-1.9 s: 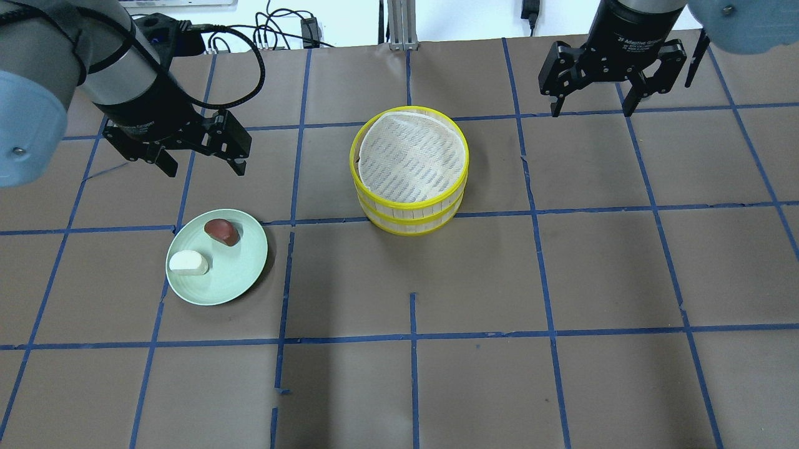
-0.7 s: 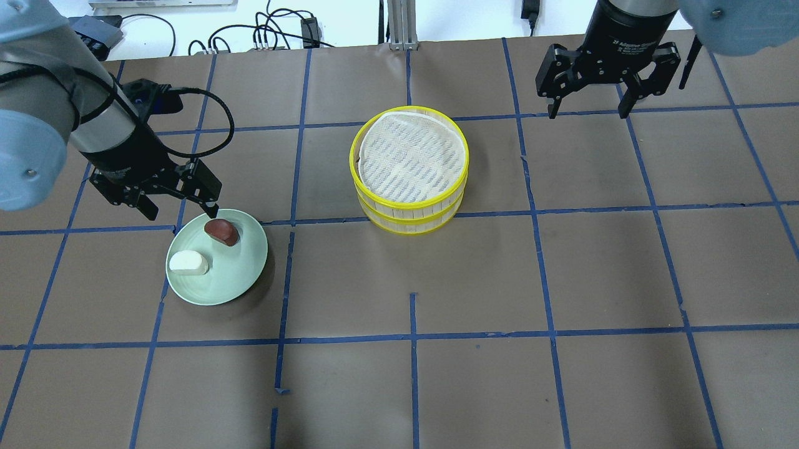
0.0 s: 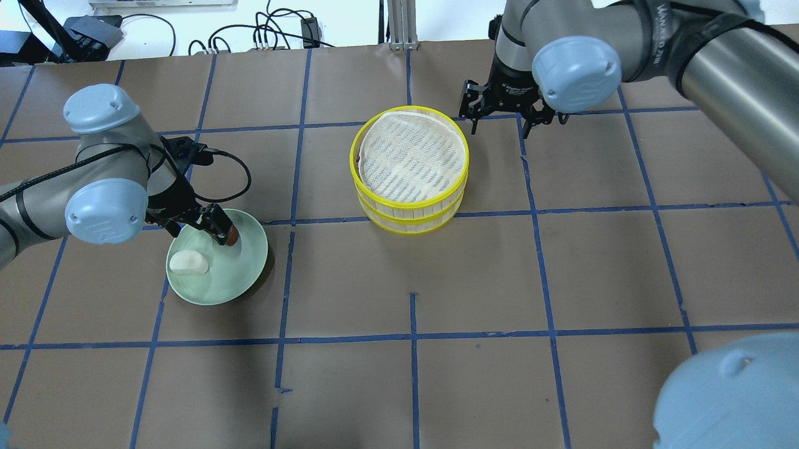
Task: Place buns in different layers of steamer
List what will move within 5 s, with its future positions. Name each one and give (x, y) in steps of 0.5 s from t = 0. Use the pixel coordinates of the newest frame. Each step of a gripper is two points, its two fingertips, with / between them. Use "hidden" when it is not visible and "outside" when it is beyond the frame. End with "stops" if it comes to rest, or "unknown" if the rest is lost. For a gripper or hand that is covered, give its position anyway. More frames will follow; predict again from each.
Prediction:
white bun: (187, 262) (187, 262) (187, 262) (188, 263) (194, 262) (210, 239) (244, 192) (325, 171) (380, 160) (380, 169) (381, 176)
yellow-rimmed steamer tier with white liner: (409, 162) (409, 162) (409, 162) (412, 160) (430, 151) (500, 143) (548, 142) (551, 145) (551, 146) (550, 144) (540, 142)
robot's left gripper: (180, 236)/(222, 243) (171, 237)/(207, 253) (168, 245)/(204, 262) (177, 256)/(201, 265) (190, 264)/(198, 266) (208, 236)/(211, 237) (244, 188)/(248, 188) (340, 159)/(343, 158) (392, 158)/(399, 154) (364, 158)/(403, 145) (264, 174)/(306, 173)
robot's right gripper: (474, 131)/(521, 135) (455, 145)/(495, 149) (455, 157)/(472, 160) (466, 159)/(471, 160) (487, 154)/(492, 154) (571, 136)/(576, 136) (610, 132)/(614, 132) stops

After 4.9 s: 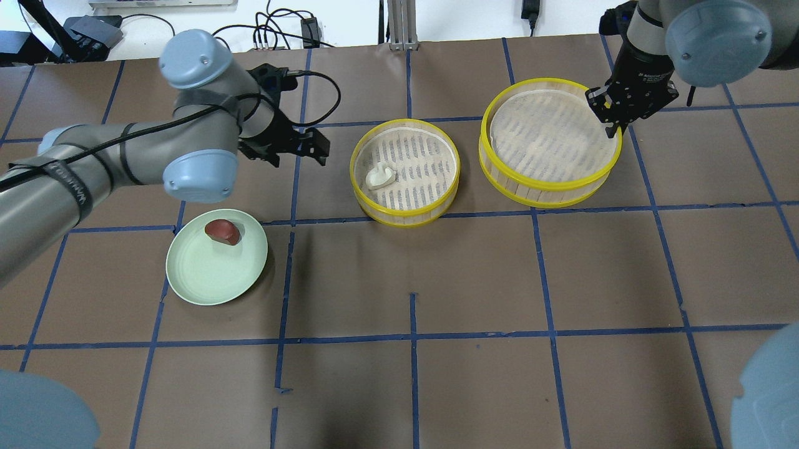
reddish-brown bun: (222, 232) (222, 232) (222, 232) (225, 232) (244, 214) (268, 190) (293, 165) (327, 153) (362, 145) (398, 151) (423, 155)
yellow-rimmed steamer tier with white liner: (549, 142) (485, 140) (433, 144) (411, 147) (404, 151) (402, 154) stops
robot's left gripper: (282, 165)/(324, 163) (195, 233)/(232, 238) (189, 237)/(226, 239) (206, 231)/(243, 231) (221, 228)/(241, 228) (233, 201)/(241, 200) (285, 162)/(292, 161) (316, 151)/(322, 149) (355, 143)/(360, 140) (354, 148)/(386, 133) (344, 143)/(387, 124)
robot's right gripper: (610, 134)/(615, 133) (554, 136)/(559, 136) (483, 153)/(488, 154) (463, 158)/(467, 159) (460, 159)/(464, 159) (456, 162)/(460, 163) (453, 167)/(458, 168) (437, 153)/(474, 161) (494, 118)/(547, 125) (571, 109)/(635, 112) (566, 111)/(630, 113)

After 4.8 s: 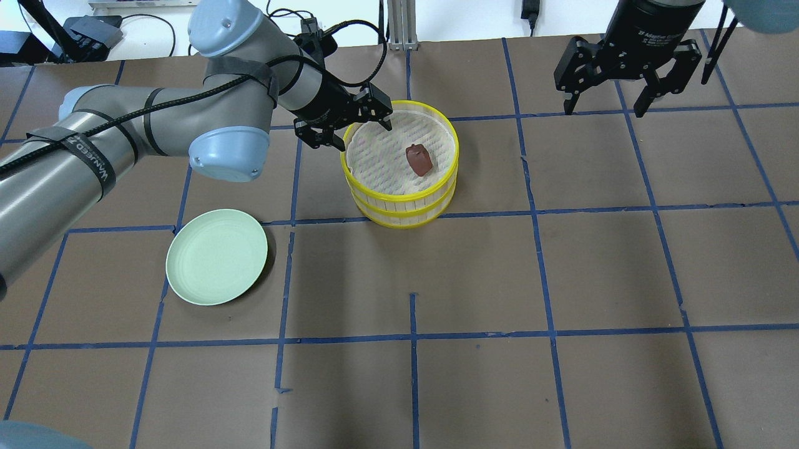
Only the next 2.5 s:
reddish-brown bun: (419, 158) (427, 150) (435, 141) stops
robot's left gripper: (346, 146)/(389, 127) (330, 135)/(375, 123) (274, 130)/(321, 123) (196, 149)/(254, 146) (181, 156)/(243, 155) (180, 155)/(241, 156)
robot's right gripper: (569, 111)/(633, 113) (557, 111)/(621, 112) (511, 100)/(574, 101) (508, 109)/(571, 110) (525, 107)/(588, 110) (545, 108)/(607, 113)

